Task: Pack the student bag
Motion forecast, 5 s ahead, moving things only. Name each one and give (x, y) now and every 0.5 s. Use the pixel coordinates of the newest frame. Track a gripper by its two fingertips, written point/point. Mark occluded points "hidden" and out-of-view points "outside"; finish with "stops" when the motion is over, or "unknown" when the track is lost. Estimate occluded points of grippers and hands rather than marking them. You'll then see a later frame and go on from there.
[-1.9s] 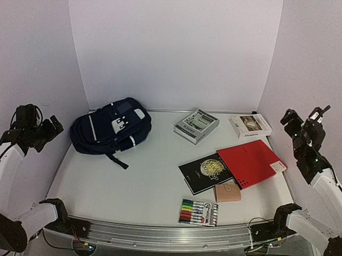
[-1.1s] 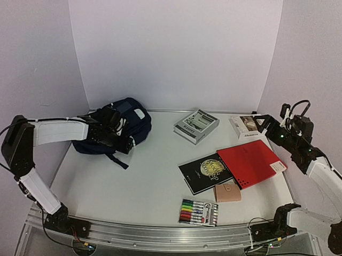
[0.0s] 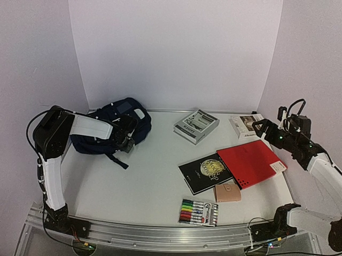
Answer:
navy backpack: (111, 126) (123, 135) (136, 142) (145, 146) (145, 146) (147, 145) (145, 137) (145, 133) stops
left gripper: (129, 150)/(133, 142) (144, 152)/(148, 144) (130, 141)/(132, 133) (117, 143)/(121, 134) (105, 167)/(114, 155) (107, 163)/(111, 158) (109, 142)/(110, 139) (109, 131)/(110, 128) stops
right gripper: (259, 136)/(252, 124) (257, 136)/(250, 125) (223, 148)/(215, 139) (197, 157)/(190, 149) (182, 164)/(180, 155) (174, 175)/(170, 167) (175, 172)/(167, 162) (175, 170)/(166, 160) (175, 169)/(166, 159) (171, 170)/(165, 163) (166, 163)/(163, 160)

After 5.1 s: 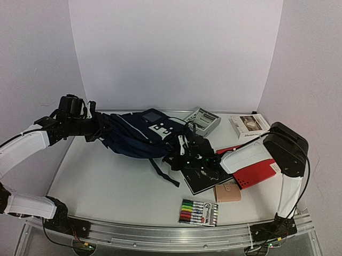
navy backpack: (145, 134) (150, 137) (162, 142) (164, 143) (164, 143) (164, 143) (163, 142) (162, 143) (162, 144) (163, 145) (164, 148)
thick grey book: (199, 125) (204, 124) (212, 122) stops
left gripper: (109, 130)/(110, 127) (114, 134)/(114, 131) (121, 140)/(122, 137) (120, 148)/(121, 141) (136, 175)/(135, 166) (137, 174)/(137, 167) (138, 171)/(139, 166) (136, 169)/(136, 164) (130, 162)/(131, 157) (122, 150)/(123, 147) (113, 145)/(113, 142)
right gripper: (165, 162)/(162, 159) (158, 168)/(155, 166) (141, 173)/(138, 171) (150, 170)/(146, 163) (160, 167)/(157, 162) (160, 168)/(157, 162) (159, 170)/(156, 162) (154, 171)/(150, 162) (152, 172)/(149, 163) (156, 172)/(153, 165) (162, 172)/(160, 168)

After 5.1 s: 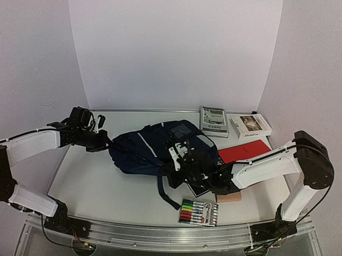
navy backpack: (164, 149) (155, 155) (153, 156) (152, 156) (153, 158) (160, 160) (160, 160) (157, 160) (157, 161) (159, 163) (162, 166)
left gripper: (112, 144)/(112, 142) (106, 147)/(106, 145) (105, 150)/(105, 148) (105, 152)/(105, 150) (106, 154)/(106, 152) (113, 155)/(113, 153) (113, 153)/(113, 151) (110, 150)/(110, 148) (109, 152)/(109, 150) (113, 154)/(113, 152) (118, 156)/(118, 154)
right gripper: (163, 172)/(161, 169) (152, 171)/(149, 167) (142, 172)/(139, 167) (132, 172)/(129, 167) (128, 172)/(126, 167) (142, 171)/(141, 167) (137, 177)/(135, 172) (129, 181)/(127, 175) (126, 179)/(124, 173) (135, 176)/(133, 171) (149, 173)/(148, 170)

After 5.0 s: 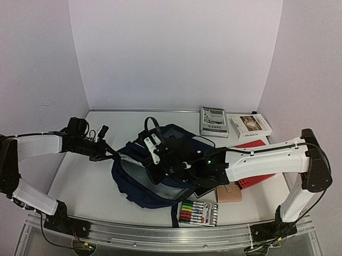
navy backpack: (162, 166) (162, 167) (161, 171) (159, 175) (159, 176) (160, 176) (161, 176) (166, 176) (179, 172) stops
left gripper: (118, 156)/(118, 154) (118, 157)/(118, 155) (116, 155)/(116, 152) (112, 152)/(112, 149) (113, 159)/(116, 152) (116, 165)/(121, 156) (119, 159)/(120, 157) (120, 157)/(121, 154) (116, 162)/(122, 154) (124, 173)/(129, 163) (132, 173)/(137, 164)
right gripper: (149, 173)/(148, 170) (150, 173)/(148, 170) (151, 173)/(149, 170) (151, 174)/(150, 171) (151, 175)/(150, 171) (151, 175)/(150, 172) (152, 176)/(151, 173) (161, 178)/(159, 175) (184, 179)/(182, 176) stops

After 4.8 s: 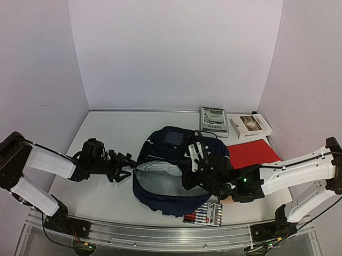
navy backpack: (180, 171) (180, 171) (180, 171) (183, 170) (185, 169) (171, 176) (165, 171) (168, 159) (172, 152) (169, 150) (162, 149)
left gripper: (131, 174)/(137, 164) (134, 172)/(137, 164) (136, 168)/(138, 164) (141, 164)/(142, 162) (143, 156)/(144, 153) (130, 154)/(133, 148) (115, 146)/(123, 135) (106, 159)/(117, 145) (113, 164)/(122, 150) (114, 159)/(122, 144) (106, 154)/(115, 141)
right gripper: (184, 178)/(183, 175) (184, 178)/(183, 175) (184, 179)/(183, 175) (184, 179)/(182, 175) (174, 183)/(173, 180) (160, 186)/(158, 182) (154, 168)/(152, 165) (147, 149)/(145, 146) (143, 140)/(141, 137) (155, 142)/(154, 137) (177, 146)/(177, 137)

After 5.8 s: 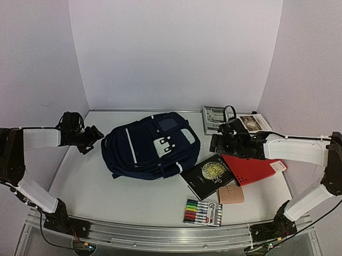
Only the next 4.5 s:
red folder: (252, 162) (252, 162) (251, 161) (251, 160) (243, 159) (229, 159) (213, 158) (192, 156) (181, 155) (181, 155)
left gripper: (94, 148)/(104, 136) (90, 150)/(101, 138) (88, 151)/(100, 139) (87, 151)/(99, 139) (94, 149)/(106, 137) (108, 146)/(119, 134) (120, 147)/(130, 137) (130, 157)/(136, 148) (142, 164)/(147, 154) (152, 166)/(160, 156)
right gripper: (211, 151)/(213, 136) (214, 153)/(214, 143) (216, 155)/(214, 149) (217, 157)/(216, 152) (211, 152)/(209, 149) (199, 145)/(197, 142) (183, 141)/(181, 138) (159, 140)/(157, 137) (146, 139)/(144, 136) (146, 139)/(144, 136)

